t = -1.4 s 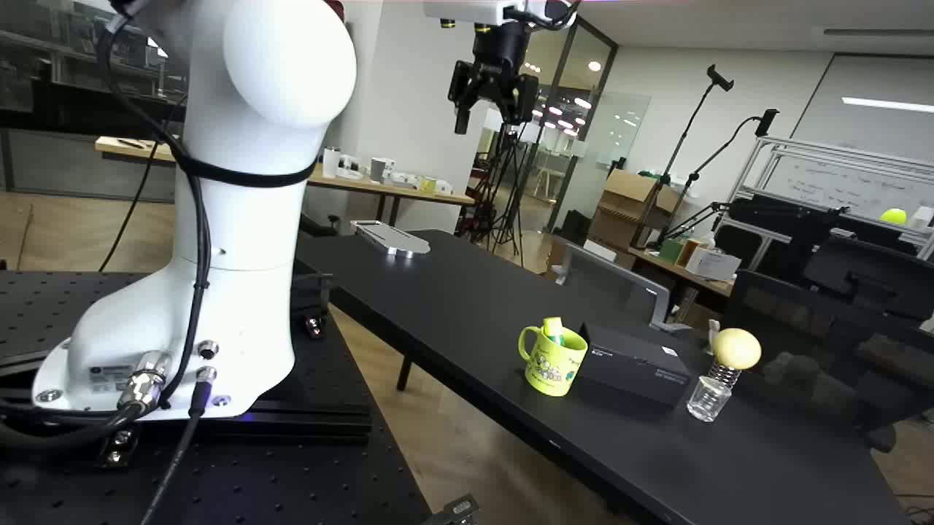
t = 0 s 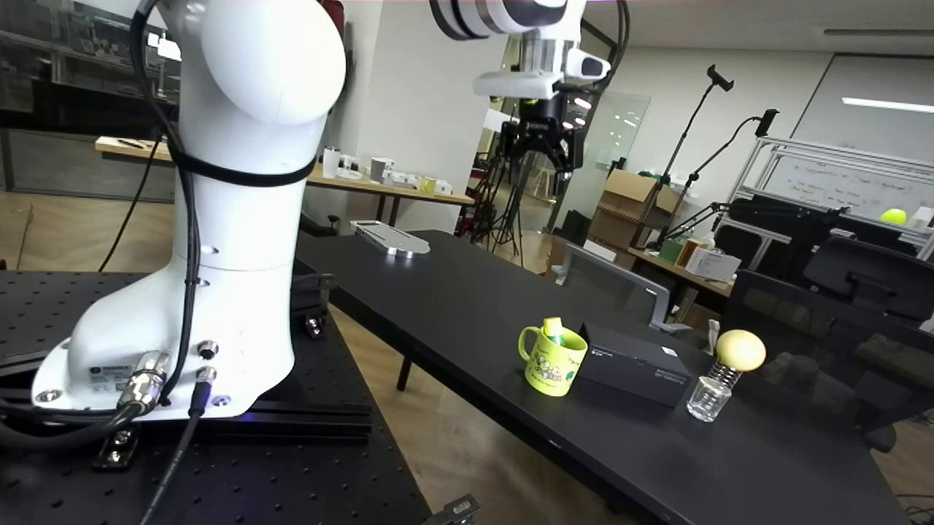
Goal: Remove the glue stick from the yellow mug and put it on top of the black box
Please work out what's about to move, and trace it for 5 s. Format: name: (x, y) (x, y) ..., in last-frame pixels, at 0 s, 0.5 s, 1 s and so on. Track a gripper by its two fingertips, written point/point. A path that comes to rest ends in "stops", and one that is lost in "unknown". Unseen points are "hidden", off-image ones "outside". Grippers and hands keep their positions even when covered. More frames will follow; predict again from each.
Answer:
green and yellow glue stick: (552, 350) (552, 350) (552, 350) (552, 350) (552, 350) (555, 351) (555, 351) (556, 352) (562, 353) (574, 347) (608, 301)
yellow mug: (553, 360) (553, 360) (553, 360) (553, 360) (554, 361) (556, 363) (556, 363) (557, 364) (560, 367) (565, 371) (569, 373)
black robot gripper: (511, 176)/(559, 185) (527, 229)/(572, 237) (542, 282)/(585, 289) (530, 300)/(572, 306) (534, 313)/(577, 318) (539, 320)/(582, 325) (537, 321)/(579, 326) (540, 324)/(576, 328) (553, 327)/(576, 330) (564, 322)/(580, 325) (599, 272)/(615, 275)

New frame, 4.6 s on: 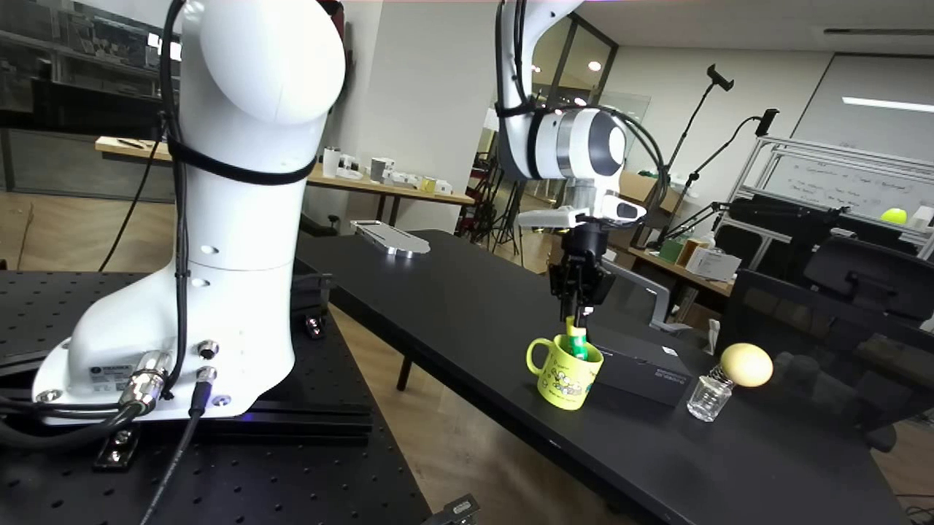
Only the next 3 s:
green and yellow glue stick: (576, 346) (613, 292) (617, 271) (621, 278) (649, 293) (643, 304) (645, 319)
black robot gripper: (566, 321)/(581, 324) (605, 263)/(621, 266) (617, 245)/(633, 251) (621, 253)/(637, 259) (648, 268)/(664, 274) (645, 277)/(661, 284) (647, 291)/(667, 301)

